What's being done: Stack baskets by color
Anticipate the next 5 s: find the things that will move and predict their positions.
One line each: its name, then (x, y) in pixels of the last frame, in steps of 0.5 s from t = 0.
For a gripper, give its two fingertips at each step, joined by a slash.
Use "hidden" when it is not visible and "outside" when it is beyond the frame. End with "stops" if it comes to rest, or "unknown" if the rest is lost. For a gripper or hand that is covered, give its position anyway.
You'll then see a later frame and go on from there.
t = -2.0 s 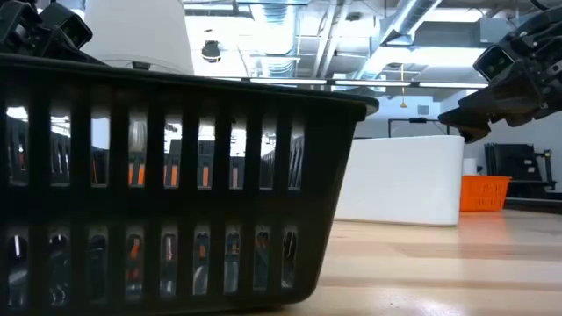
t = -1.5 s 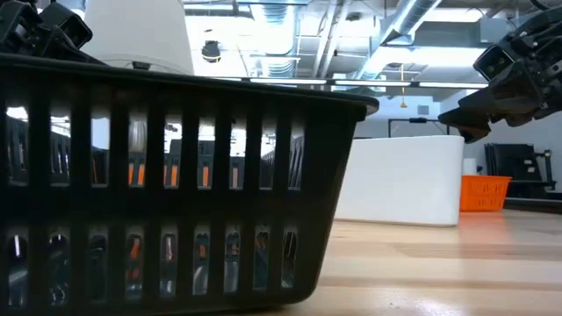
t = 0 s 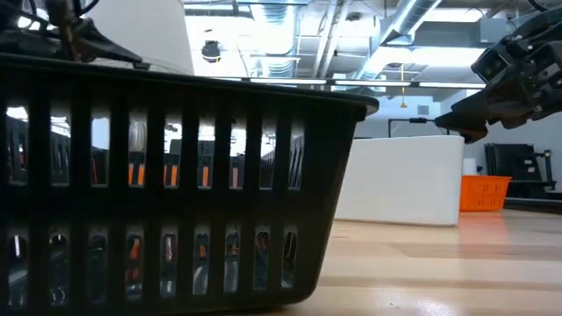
robot's left gripper: (142, 90)/(142, 60) (145, 46)/(140, 14) (138, 23)/outside (138, 21)/outside (139, 18)/outside (140, 21)/outside (141, 26)/outside (141, 29)/outside (142, 36)/(136, 3) stops
robot's right gripper: (453, 108)/(436, 123) (451, 107)/(436, 124) (433, 69)/(432, 101) outside/(421, 9) (423, 15)/(431, 46) (390, 133)/(406, 139) (395, 177)/(408, 177) (400, 172)/(413, 173) (372, 166)/(385, 169) (335, 152)/(349, 159) (366, 145)/(377, 147)

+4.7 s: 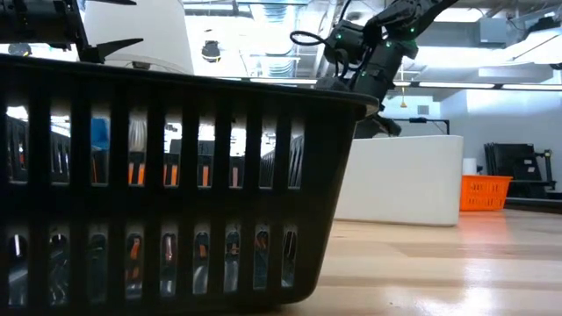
white plastic basket: (392, 181) (392, 181) (392, 181) (392, 181) (392, 181) (392, 181) (392, 181) (392, 181) (396, 181) (402, 181) (404, 181)
white plastic basket: hidden hidden hidden (376, 172) hidden hidden (370, 122) (374, 85) (387, 125) (398, 129) (403, 148)
robot's left gripper: (143, 36)/(136, 4) (143, 37)/(136, 4) (143, 40)/(137, 7) (143, 42)/(138, 10) stops
robot's right gripper: (330, 146)/(343, 153) (382, 149)/(394, 149) (394, 172)/(410, 171) (392, 183)/(407, 181) (391, 189)/(406, 187) (397, 204)/(398, 204) (372, 121)/(373, 122) (356, 118)/(356, 118) (371, 150)/(371, 150) (376, 163)/(376, 163) (378, 167)/(378, 169)

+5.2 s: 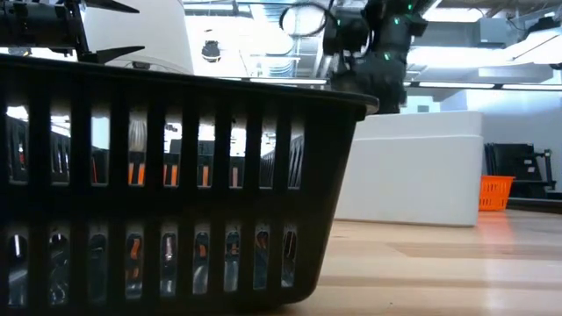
robot's left gripper: (144, 44)/(139, 12) (150, 55)/(150, 24) (135, 100)/(154, 91) (111, 135)/(132, 137) (115, 166)/(138, 165) (201, 141)/(217, 123) (161, 149)/(179, 150) (200, 180)/(220, 175) (256, 127)/(273, 117) (225, 22)/(241, 9) outside
robot's right gripper: (369, 146)/(372, 153) (327, 93)/(335, 104) (334, 96)/(341, 106) (329, 97)/(336, 106) (329, 94)/(335, 103) (317, 98)/(324, 107) (314, 99)/(321, 108) (318, 100)/(325, 109) (307, 114)/(321, 124) (271, 141)/(287, 152) (253, 163)/(271, 172)

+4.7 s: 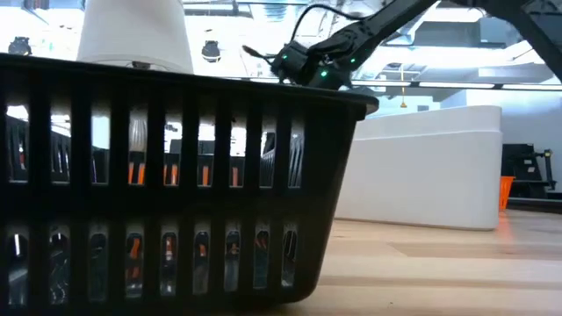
white plastic basket: hidden hidden hidden hidden hidden hidden (281, 83) (318, 64) (379, 33) (420, 39) (416, 55)
robot's left gripper: outside outside outside outside outside outside outside outside outside outside (156, 0)/outside
robot's right gripper: (260, 156)/(278, 166) (259, 162)/(275, 170) (281, 136)/(291, 142) (246, 120)/(250, 124) (234, 156)/(241, 157) (225, 176)/(230, 175) (236, 109)/(236, 109) (353, 4)/(353, 4) (480, 14)/(480, 14) (502, 60)/(502, 60) (491, 73)/(490, 72)

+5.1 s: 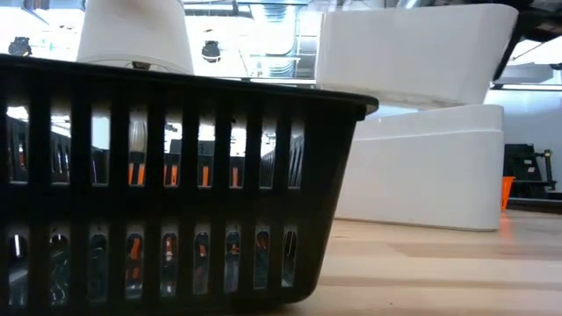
white plastic basket: (414, 57) (420, 56) (421, 75) (417, 91) (410, 105) (408, 123) (407, 132) stops
robot's right gripper: (494, 79)/(494, 78) (498, 83)/(498, 83) (497, 95)/(497, 95) (505, 105)/(501, 104) (483, 105)/(464, 103) (473, 59)/(423, 65) (540, 25)/(516, 64) outside outside outside outside/(452, 0)

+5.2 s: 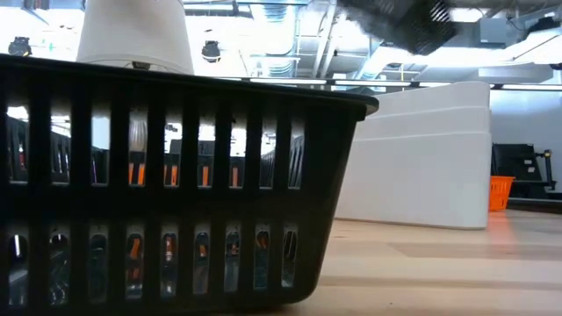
white plastic basket: (407, 181) (407, 181) (407, 181) (415, 180) (423, 180) (428, 180) (429, 180) (452, 180) (467, 180) stops
white plastic basket: (407, 157) (407, 157) (407, 157) (415, 156) (423, 155) (428, 154) (429, 154) (452, 153) (467, 153) stops
white plastic basket: (407, 133) (407, 133) (407, 133) (415, 132) (423, 130) (428, 129) (429, 129) (452, 127) (467, 126) stops
black slotted basket: (398, 14) (293, 98) (290, 176) stops
robot's right gripper: (382, 33)/(382, 33) (292, 100)/(292, 100) (277, 150)/(277, 150) (287, 167)/(287, 168) (289, 138)/(289, 138) (280, 133)/(280, 134) (283, 144)/(283, 144) (289, 152)/(289, 153) (284, 159)/(284, 159) (280, 160)/(281, 160) (277, 159)/(281, 162)

